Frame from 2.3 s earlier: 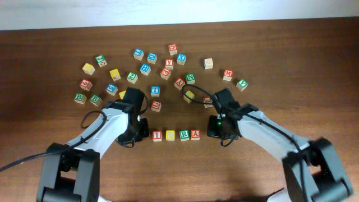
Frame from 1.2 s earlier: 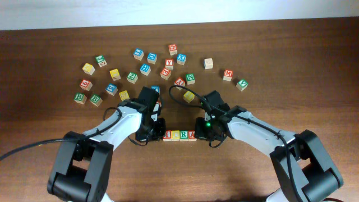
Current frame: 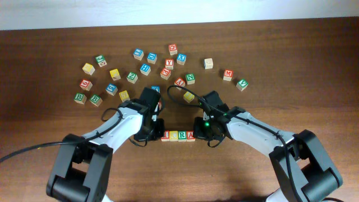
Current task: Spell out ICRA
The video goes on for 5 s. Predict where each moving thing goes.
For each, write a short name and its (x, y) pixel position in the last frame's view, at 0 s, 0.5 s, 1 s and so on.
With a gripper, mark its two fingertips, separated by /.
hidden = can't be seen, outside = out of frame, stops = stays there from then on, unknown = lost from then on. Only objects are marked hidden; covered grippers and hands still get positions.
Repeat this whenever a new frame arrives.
robot's left gripper: (157, 137)/(157, 137) (153, 137)/(153, 137) (157, 118)/(157, 118) (166, 128)/(166, 128) (166, 128)/(166, 128) (161, 124)/(161, 124) (143, 131)/(143, 131) (153, 136)/(153, 136) (157, 135)/(157, 135) (152, 138)/(152, 138) (159, 137)/(159, 137)
robot's right gripper: (196, 134)/(196, 134) (197, 135)/(197, 135) (209, 125)/(213, 126) (209, 125)/(213, 126) (209, 125)/(213, 126) (212, 131)/(214, 131) (197, 144)/(197, 144) (195, 143)/(195, 143) (194, 143)/(194, 143) (208, 132)/(208, 132) (197, 132)/(197, 132)

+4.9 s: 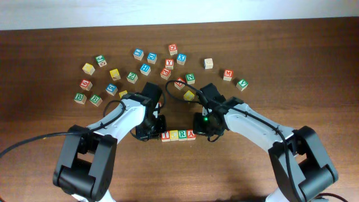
robot's left gripper: (159, 137)/(159, 137) (158, 136)/(158, 136) (158, 136)/(158, 136) (157, 136)/(158, 136) (153, 136)/(155, 135) (141, 125)/(147, 123) (116, 120)/(147, 115) stops
robot's right gripper: (197, 131)/(197, 131) (195, 134)/(195, 134) (195, 133)/(195, 133) (195, 132)/(195, 132) (203, 133)/(204, 133) (212, 133)/(225, 135) (235, 147)/(263, 148) (238, 153)/(267, 155) (256, 143)/(284, 141) (246, 128)/(273, 121) (242, 125)/(269, 119)

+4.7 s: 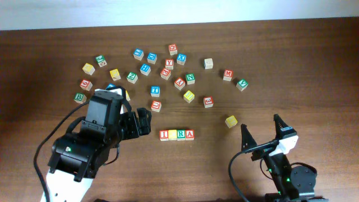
robot's left gripper: (116, 120)/(147, 115) (116, 120)/(147, 115) (116, 120)/(147, 115) (116, 120)/(147, 115) (116, 120)/(147, 115) (118, 119)/(148, 117) (120, 133)/(146, 140) (115, 134)/(142, 143) (103, 123)/(133, 128) (100, 127)/(129, 128) (98, 127)/(128, 128)

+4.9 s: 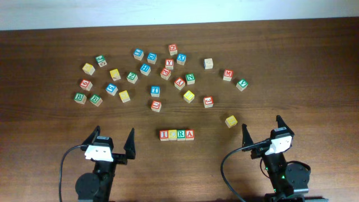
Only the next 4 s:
robot's left gripper: (99, 127)/(129, 129) (86, 130)/(117, 127) stops

